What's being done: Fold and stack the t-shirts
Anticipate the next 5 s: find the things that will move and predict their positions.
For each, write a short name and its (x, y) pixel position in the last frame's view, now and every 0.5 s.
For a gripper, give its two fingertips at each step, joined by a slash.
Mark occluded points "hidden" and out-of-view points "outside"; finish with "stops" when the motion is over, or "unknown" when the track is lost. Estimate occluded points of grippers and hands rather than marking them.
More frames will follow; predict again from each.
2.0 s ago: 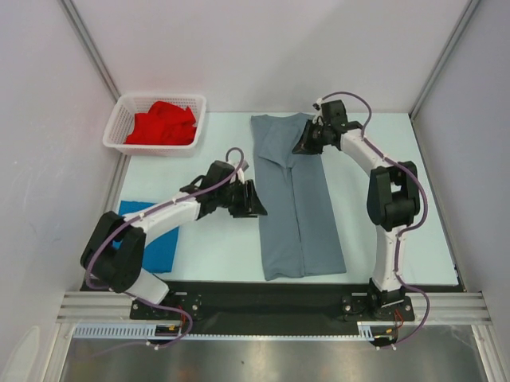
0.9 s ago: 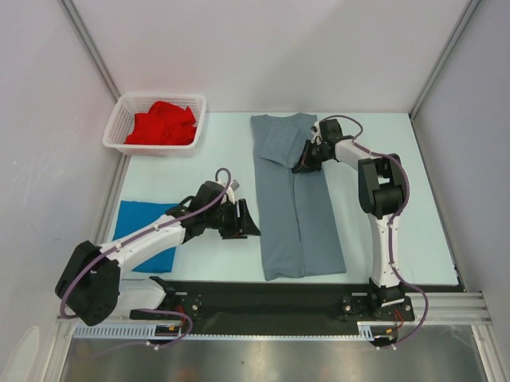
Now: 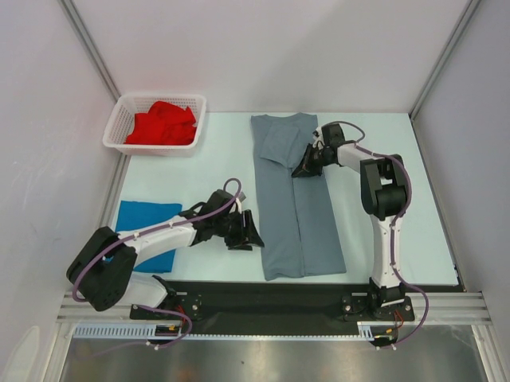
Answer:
robot's left gripper: (253, 248)/(263, 245) (251, 251)/(264, 248) (260, 268)/(270, 266) (260, 276)/(270, 272) (264, 278)/(270, 274) (264, 277)/(268, 275) (265, 275)/(266, 275) (266, 275)/(266, 275) (264, 273)/(264, 273) (250, 272)/(250, 272) (257, 261)/(257, 261)
robot's right gripper: (293, 176)/(293, 176) (289, 175)/(289, 175) (318, 191)/(326, 195) (336, 239)/(344, 243) (340, 252)/(348, 256) (341, 261)/(350, 265) (340, 262)/(348, 266) (339, 265)/(346, 269) (340, 266)/(341, 267) (328, 273)/(328, 273) (324, 258)/(324, 258)

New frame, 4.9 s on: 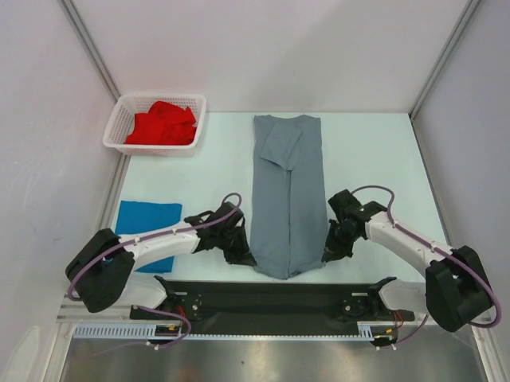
grey t-shirt: (288, 196) (288, 182) (288, 173) (288, 166) stops
robot's left gripper: (255, 263)/(255, 263) (260, 219)/(260, 219) (260, 184)/(260, 184) (260, 170)/(260, 170) (261, 169)/(261, 169) (251, 162)/(262, 157) (247, 178)/(251, 177) (249, 190)/(256, 188) (250, 194)/(258, 192) (252, 170)/(259, 169) (251, 165)/(260, 164)
robot's right gripper: (324, 260)/(324, 260) (319, 219)/(319, 219) (317, 189)/(317, 189) (315, 173)/(315, 173) (317, 173)/(317, 173) (318, 162)/(325, 167) (326, 176)/(336, 182) (320, 194)/(330, 201) (319, 194)/(330, 202) (320, 171)/(330, 177) (316, 156)/(322, 159)

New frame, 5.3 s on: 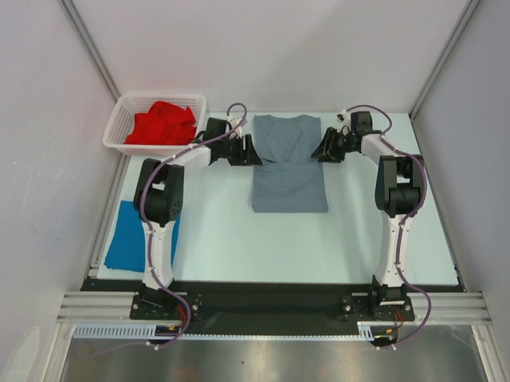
robot's left gripper: (252, 164)/(261, 163) (253, 163)/(262, 162) (252, 167)/(262, 166) (255, 167)/(264, 166) (253, 169)/(264, 169) (258, 163)/(266, 166) (255, 164)/(266, 169) (257, 164)/(267, 168) (257, 164)/(267, 168) (260, 168)/(266, 171) (263, 167)/(267, 169)

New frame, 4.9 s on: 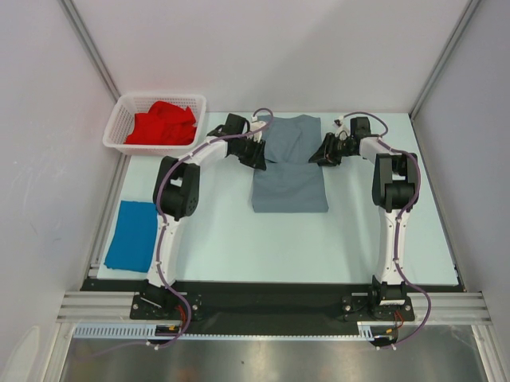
grey t-shirt: (288, 165) (288, 165) (288, 165) (288, 165) (288, 168) (288, 172) (289, 179) (289, 191) (290, 188) (290, 181) (289, 173)
robot's left gripper: (262, 167)/(266, 169) (265, 167)/(267, 168) (265, 166)/(267, 166) (267, 167)/(267, 167) (263, 171)/(263, 171) (267, 210)/(267, 210) (264, 232)/(264, 232) (263, 261)/(263, 261) (268, 244)/(268, 244) (268, 202)/(268, 202) (266, 177)/(266, 177)
robot's right gripper: (309, 162)/(313, 164) (309, 162)/(313, 165) (309, 165)/(313, 167) (311, 165)/(311, 165) (311, 169)/(311, 169) (315, 196)/(316, 196) (318, 225)/(319, 225) (318, 255)/(318, 256) (325, 239)/(325, 240) (319, 197)/(319, 197) (314, 172)/(315, 172)

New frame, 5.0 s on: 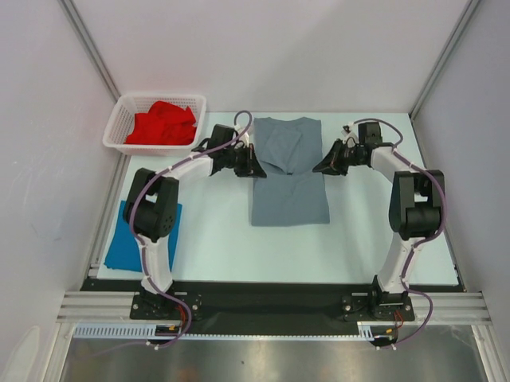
robot's left gripper: (265, 176)/(265, 176) (263, 169)/(263, 169) (264, 167)/(264, 167) (261, 170)/(261, 170) (251, 166)/(260, 165) (263, 166)/(266, 166) (265, 207)/(265, 207) (260, 203)/(265, 203) (261, 213)/(261, 213) stops
robot's right gripper: (314, 171)/(315, 171) (314, 164)/(314, 164) (319, 162)/(319, 162) (318, 163)/(318, 163) (317, 161)/(321, 166) (327, 170)/(334, 174) (310, 206)/(310, 206) (311, 207)/(311, 207) (285, 206)/(285, 206) (310, 208)/(310, 208) (322, 219)/(322, 219)

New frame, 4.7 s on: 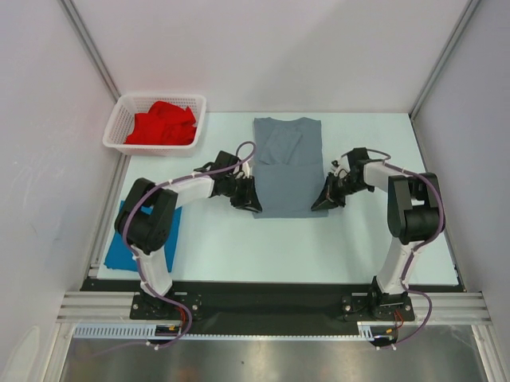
grey t-shirt: (289, 169) (289, 169) (289, 169) (289, 169) (289, 169) (289, 169) (289, 169) (289, 169) (289, 169) (286, 185) (283, 199)
robot's left gripper: (259, 210)/(261, 210) (256, 213)/(264, 212) (242, 216)/(254, 214) (243, 219)/(252, 213) (250, 217)/(259, 208) (253, 215)/(260, 208) (256, 213)/(259, 210) (257, 212)/(258, 211) (257, 212)/(258, 211) (251, 220)/(251, 219) (243, 249)/(243, 249)
robot's right gripper: (313, 209)/(313, 209) (326, 220)/(326, 220) (324, 213)/(335, 221) (322, 212)/(330, 220) (321, 209)/(327, 217) (320, 209)/(327, 217) (321, 210)/(328, 218) (321, 210)/(328, 218) (325, 213)/(325, 214) (321, 228)/(321, 228) (321, 256)/(321, 256)

